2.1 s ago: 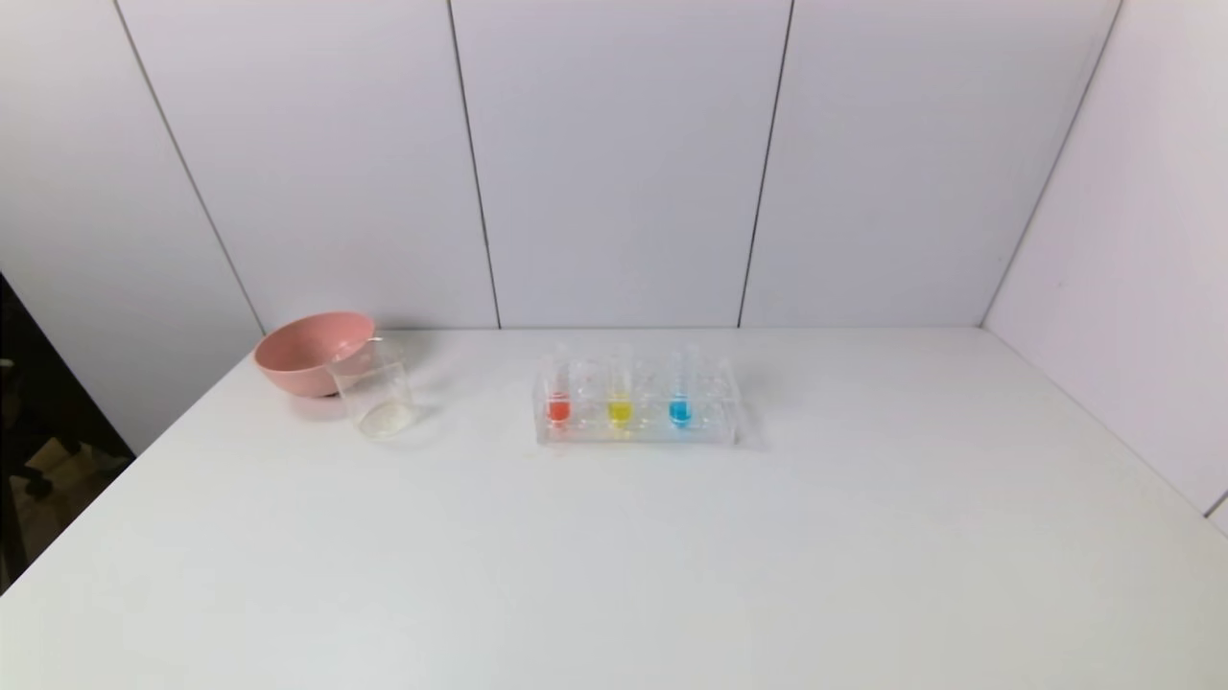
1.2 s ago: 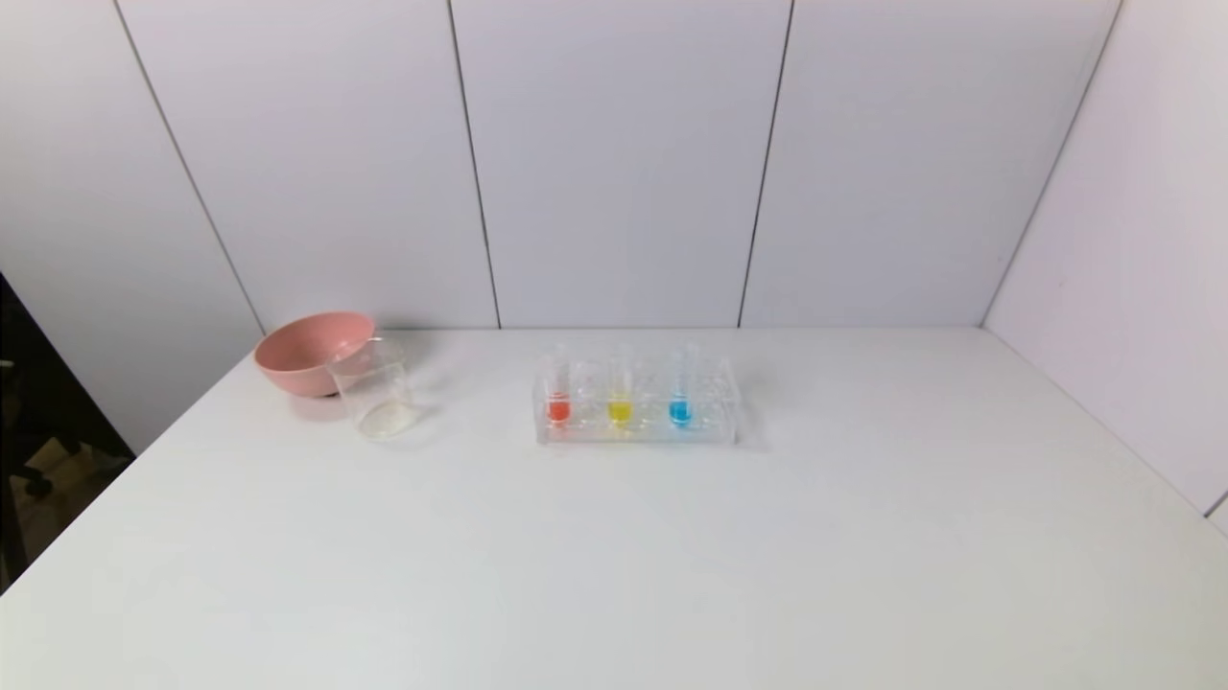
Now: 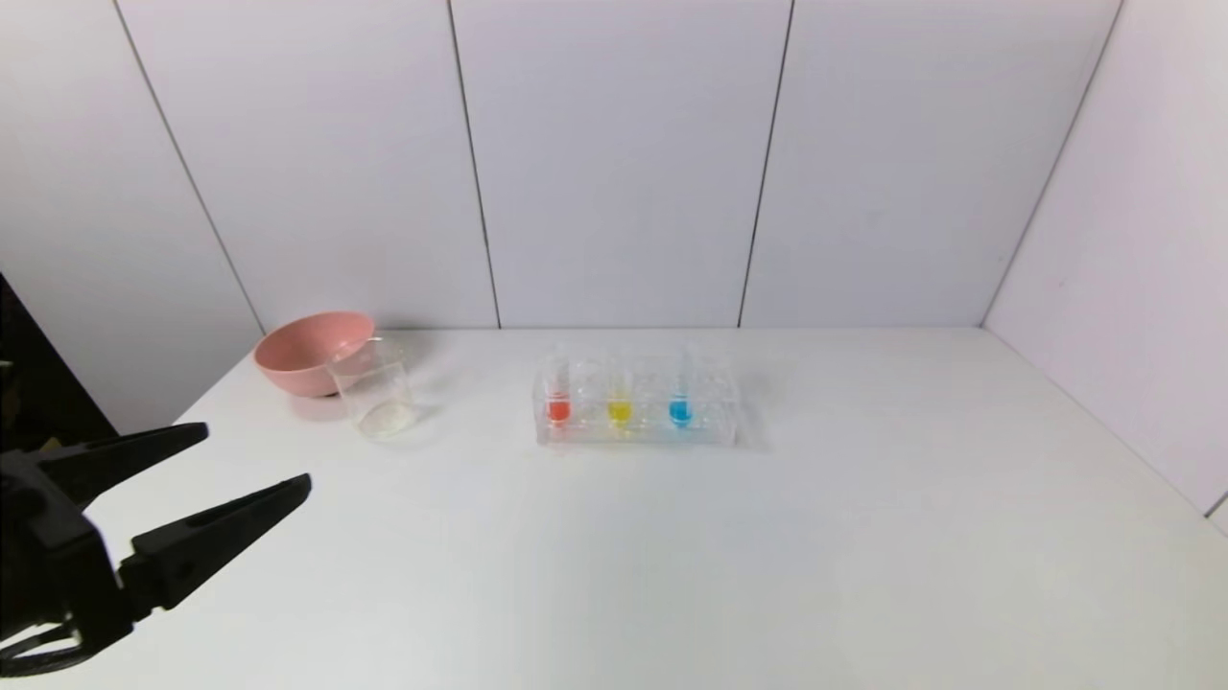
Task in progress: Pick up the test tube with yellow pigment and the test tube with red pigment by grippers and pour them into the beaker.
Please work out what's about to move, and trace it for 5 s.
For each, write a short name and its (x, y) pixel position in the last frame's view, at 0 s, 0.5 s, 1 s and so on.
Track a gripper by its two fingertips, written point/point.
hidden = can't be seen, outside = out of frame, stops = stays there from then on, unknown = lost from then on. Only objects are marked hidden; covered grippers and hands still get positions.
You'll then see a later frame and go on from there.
test tube with red pigment: (558, 389) (558, 389) (558, 389) hidden hidden hidden hidden hidden (526, 335) (395, 345) (249, 366)
robot's left gripper: (204, 435)/(296, 477) (392, 389)/(490, 402) (467, 391)/(566, 401) (505, 367)/(592, 378) (509, 361)/(590, 368) (530, 364)/(576, 367) (546, 361)/(564, 363) (547, 318)/(567, 320) (536, 302)/(556, 306) (385, 312)/(405, 317) (233, 333)/(252, 341)

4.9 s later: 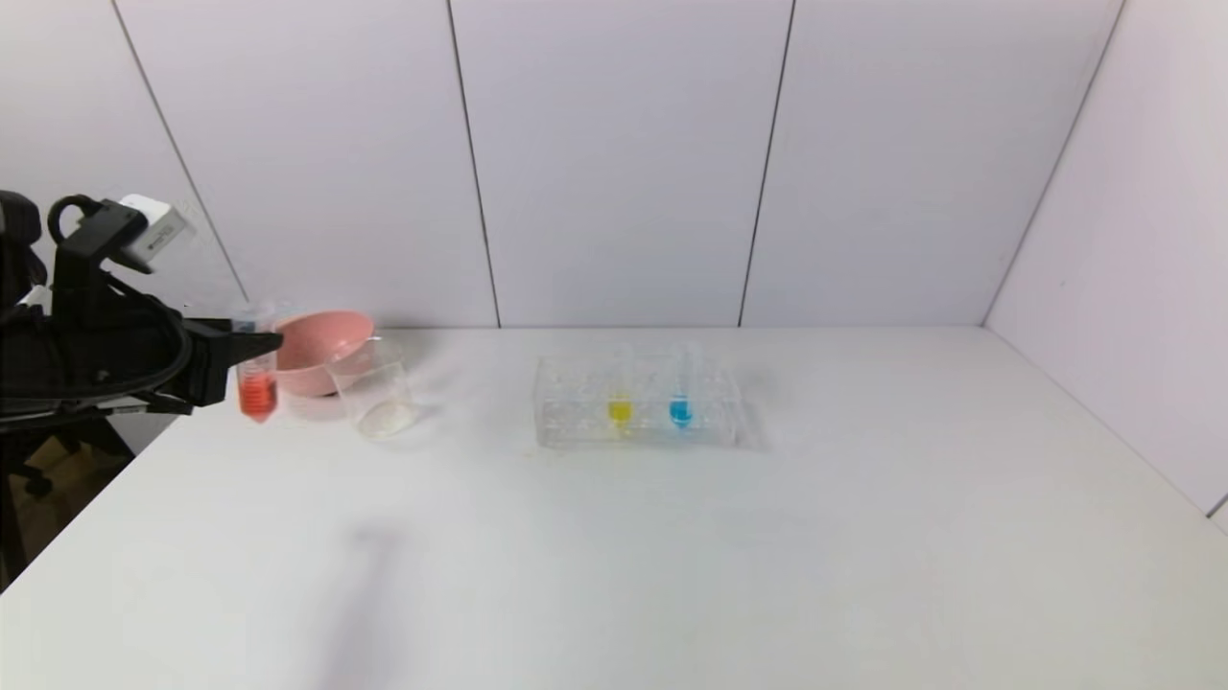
test tube with red pigment: (255, 364) (238, 369) (292, 358) (289, 356) (285, 361) (283, 365) (268, 357) (277, 348) (287, 343) (275, 341) (277, 338)
robot's left gripper: (253, 330)/(272, 337) (238, 335)/(255, 346) (296, 329)/(309, 343) (305, 326)/(315, 343) (292, 341)/(301, 358) (292, 348)/(299, 366) (279, 338)/(284, 357) (300, 330)/(305, 349) stops

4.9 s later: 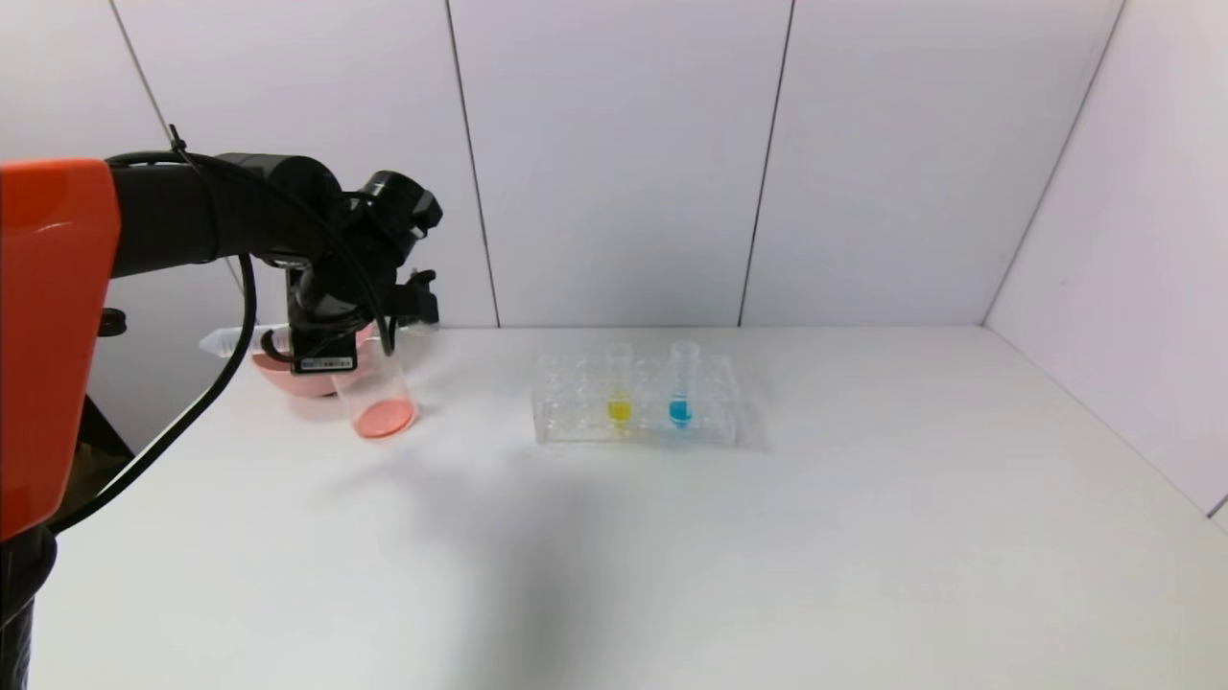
test tube with red pigment: (278, 341) (275, 330) (300, 304) (278, 257) hidden hidden hidden hidden (330, 357) stops
robot's left gripper: (301, 324)/(303, 343) (295, 303)/(307, 320) (292, 282)/(315, 284) (249, 234)/(271, 232) (260, 238)/(280, 235) (281, 262)/(299, 259) (271, 275)/(318, 266) (249, 266)/(332, 252) (286, 291)/(373, 287) (405, 354)/(498, 371) (504, 389)/(607, 401)

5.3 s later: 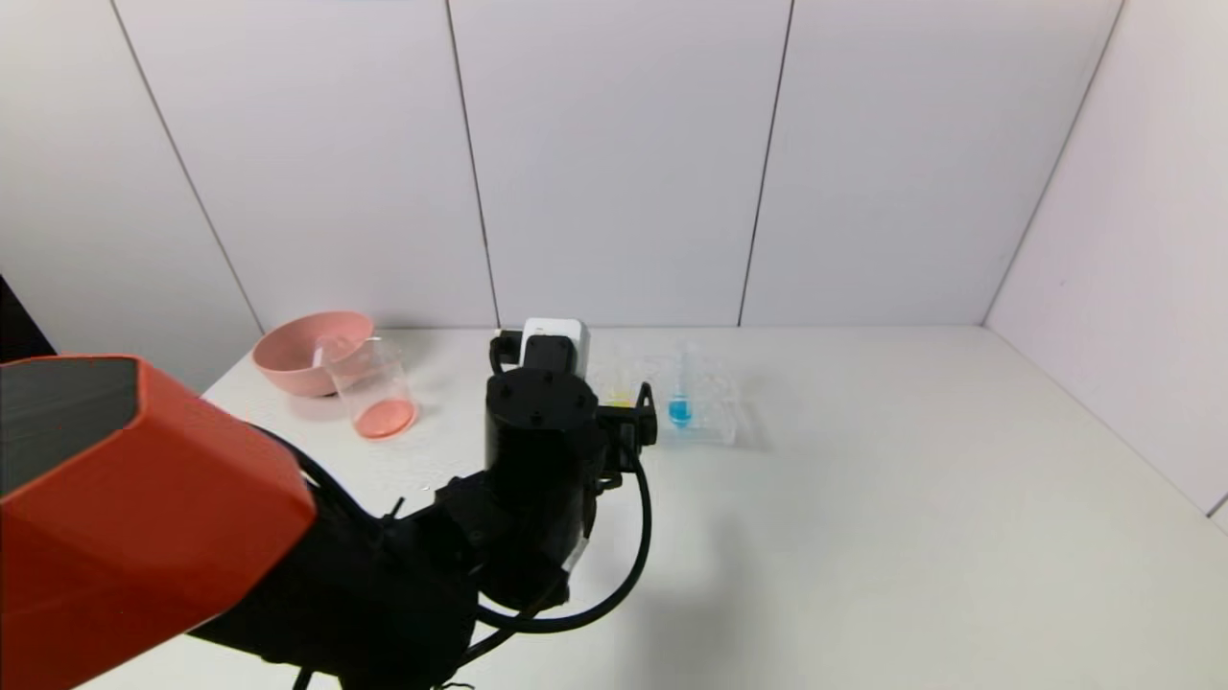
test tube with yellow pigment: (620, 389) hidden hidden hidden hidden hidden hidden hidden (358, 344) (260, 355) (254, 345)
robot's left gripper: (539, 384)/(637, 389) (571, 372)/(660, 375) (568, 347)/(649, 349) (574, 351)/(648, 352) (603, 352)/(625, 352) (609, 339)/(628, 340) (623, 287)/(644, 288) (563, 287)/(585, 291) (351, 296)/(370, 301) (282, 324)/(294, 335) (279, 308)/(289, 321)

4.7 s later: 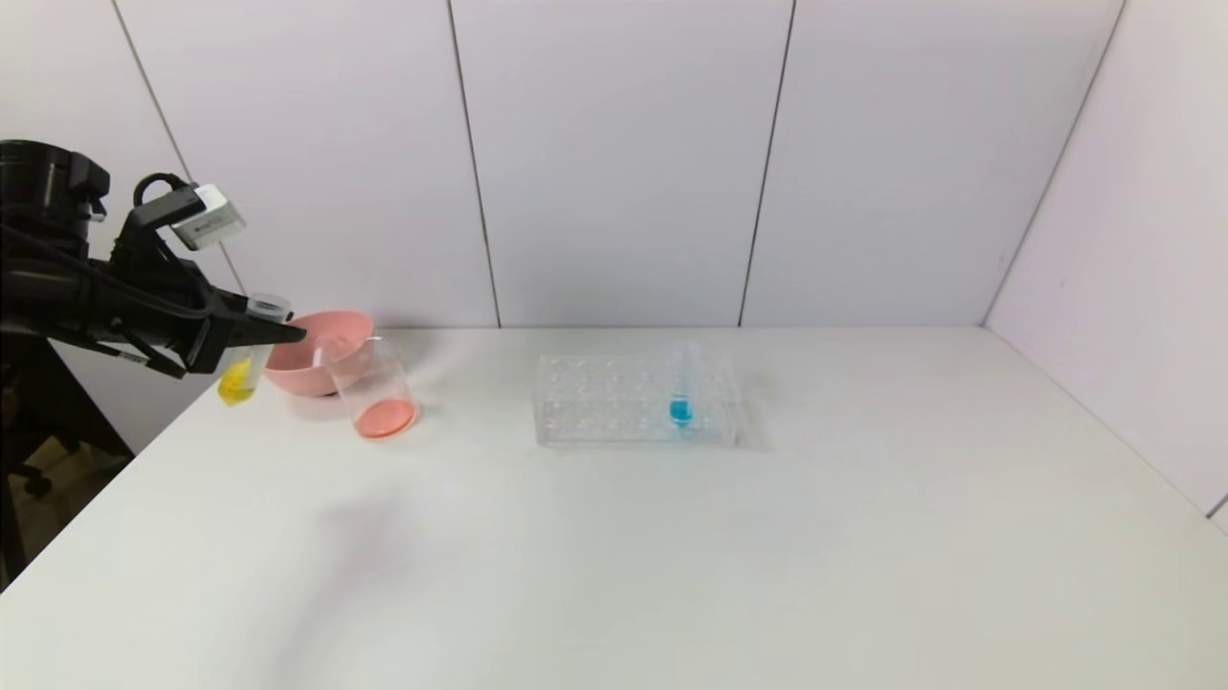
test tube with yellow pigment: (253, 351) (255, 340) (263, 343) (272, 347) (280, 351) (284, 351) (281, 351) (289, 354) (280, 355) (276, 333) (266, 324)
robot's left gripper: (282, 319)/(293, 331) (286, 315)/(294, 328) (312, 332)/(319, 347) (320, 336)/(326, 352) (310, 334)/(316, 351) (314, 335)/(319, 352) (308, 337)/(312, 355) (305, 348)/(308, 367) (307, 348)/(311, 367) (305, 305)/(318, 320) (283, 296)/(306, 302)

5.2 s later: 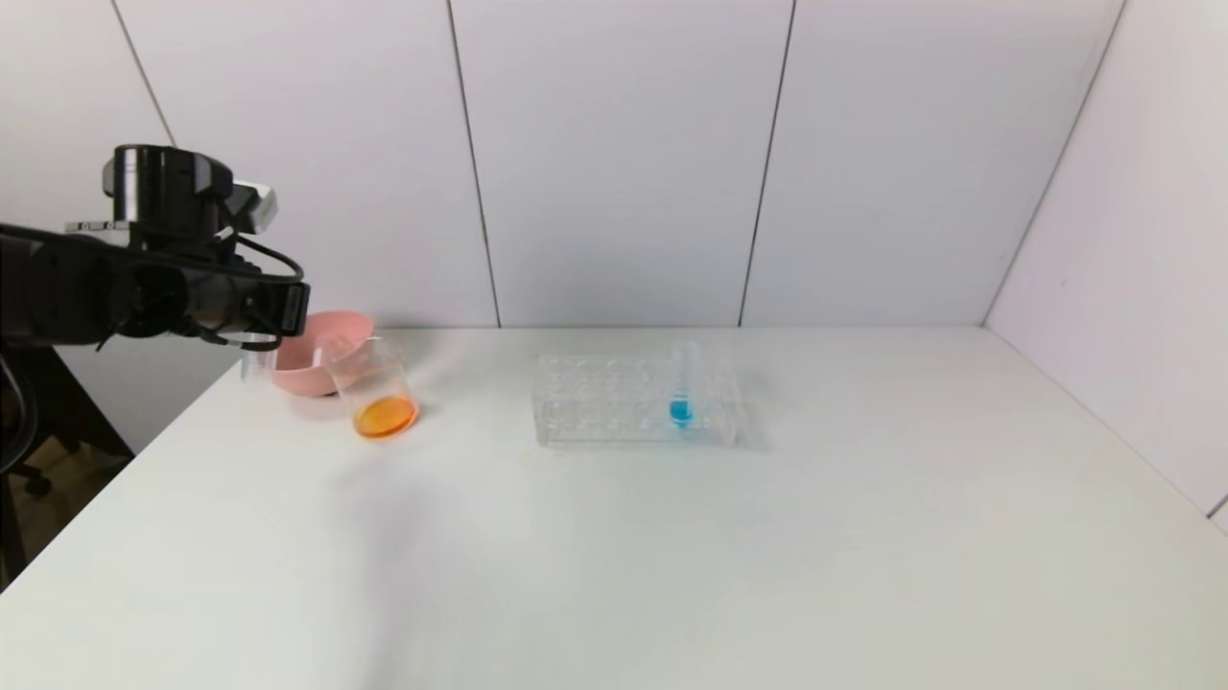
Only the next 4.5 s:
test tube with yellow pigment: (259, 326) (249, 293) hidden hidden hidden (284, 338) (281, 348) stops
robot's left gripper: (266, 301)/(290, 304) (224, 247)/(249, 245) (270, 281)/(291, 277) (268, 286)/(307, 278) (218, 247)/(307, 230) (154, 197)/(266, 182) outside/(133, 175) outside outside outside

